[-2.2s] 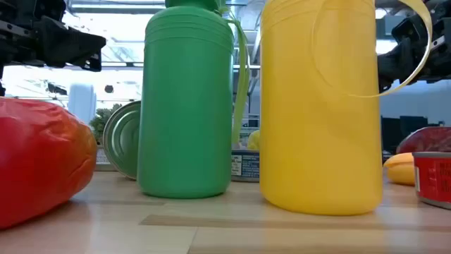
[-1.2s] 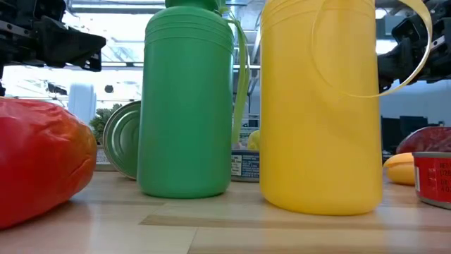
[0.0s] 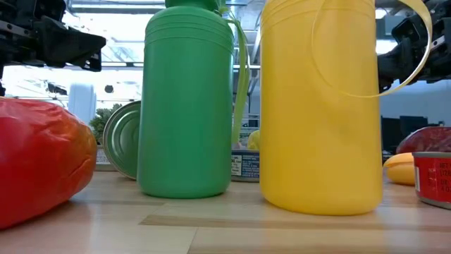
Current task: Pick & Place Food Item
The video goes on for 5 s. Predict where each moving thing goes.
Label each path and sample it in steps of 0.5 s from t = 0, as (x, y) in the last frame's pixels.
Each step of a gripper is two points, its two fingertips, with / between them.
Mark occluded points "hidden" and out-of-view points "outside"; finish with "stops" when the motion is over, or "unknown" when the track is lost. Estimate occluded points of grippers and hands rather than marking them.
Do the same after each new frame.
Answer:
robot's left gripper: (104, 44)/(104, 44) (104, 44)/(104, 44) (104, 44)/(104, 44) (104, 44)/(104, 44) (104, 44)/(104, 44) (104, 44)/(104, 44) (104, 44)/(104, 44) (104, 44)/(104, 44) (104, 43)/(104, 43) (106, 30)/(106, 30) (125, 32)/(125, 32)

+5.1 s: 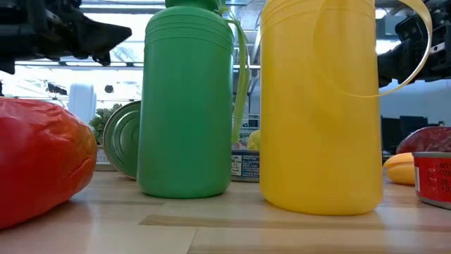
robot's left gripper: (131, 34)/(131, 34) (155, 44)/(155, 44) (177, 46)/(177, 46) (186, 34)/(186, 34) (186, 36)/(187, 30) (187, 38)/(187, 24) (191, 52)/(192, 39) (194, 60)/(195, 46) (193, 63)/(195, 50) (192, 65)/(193, 57) (193, 64)/(193, 57)
robot's right gripper: (352, 58)/(351, 59) (352, 48)/(351, 48) stops

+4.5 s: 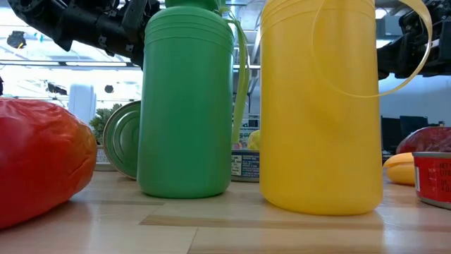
robot's left gripper: (192, 65)/(193, 57) (193, 64)/(193, 57) (193, 61)/(193, 58) (193, 61)/(193, 58) (194, 41)/(194, 38) (187, 26)/(187, 23) (184, 29)/(185, 27) (176, 51)/(178, 50) (174, 76)/(177, 76) (172, 86)/(175, 86) (172, 90)/(175, 90)

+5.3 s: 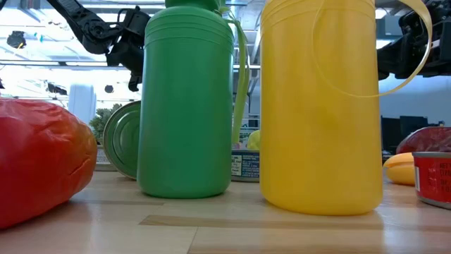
robot's left gripper: (172, 90)/(176, 90) (170, 91)/(177, 90) (172, 86)/(181, 85) (179, 52)/(186, 48) (196, 13)/(196, 9) (194, 14)/(194, 14) (193, 16)/(193, 15) (182, 6)/(181, 6) (174, 16)/(174, 16) (170, 20)/(170, 20) (170, 19)/(170, 19)
robot's right gripper: (350, 50)/(350, 51) (350, 50)/(350, 51) (350, 50)/(350, 51) (350, 50)/(350, 51) (350, 50)/(350, 51) (350, 50)/(350, 51) (350, 50)/(350, 51) (351, 34)/(350, 35) (351, 33)/(350, 34) (349, 34)/(349, 34) (346, 41)/(346, 41)

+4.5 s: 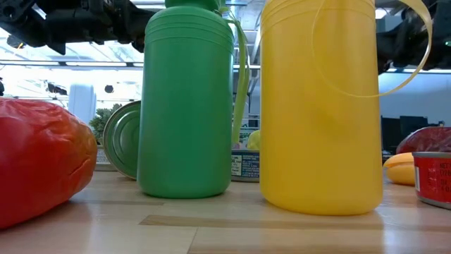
robot's left gripper: (170, 20)/(170, 20) (170, 19)/(170, 19) (170, 19)/(170, 19) (170, 21)/(170, 21) (159, 40)/(159, 40) (153, 28)/(153, 28) (153, 28)/(153, 28) (153, 26)/(153, 26) (153, 17)/(153, 17) stops
robot's right gripper: (349, 34)/(349, 34) (346, 41)/(346, 41) (339, 30)/(339, 30) (321, 29)/(321, 29) (316, 27)/(316, 27) (311, 51)/(311, 51) (310, 62)/(310, 62) (312, 68)/(312, 68) (313, 69)/(313, 69) (311, 70)/(311, 70) (306, 65)/(306, 65)

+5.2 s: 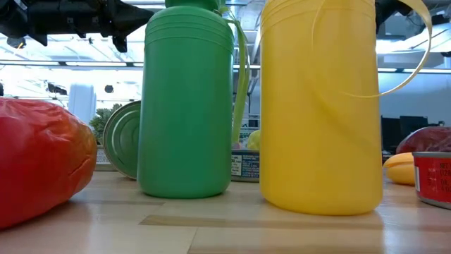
robot's right gripper: (306, 65)/(306, 65) (310, 68)/(311, 69) (313, 66)/(315, 76) (312, 63)/(315, 79) (311, 89)/(315, 100) (305, 101)/(310, 112) (306, 105)/(310, 116) (306, 105)/(311, 116) (309, 119)/(313, 127) (314, 142)/(318, 147) (332, 139)/(332, 148)

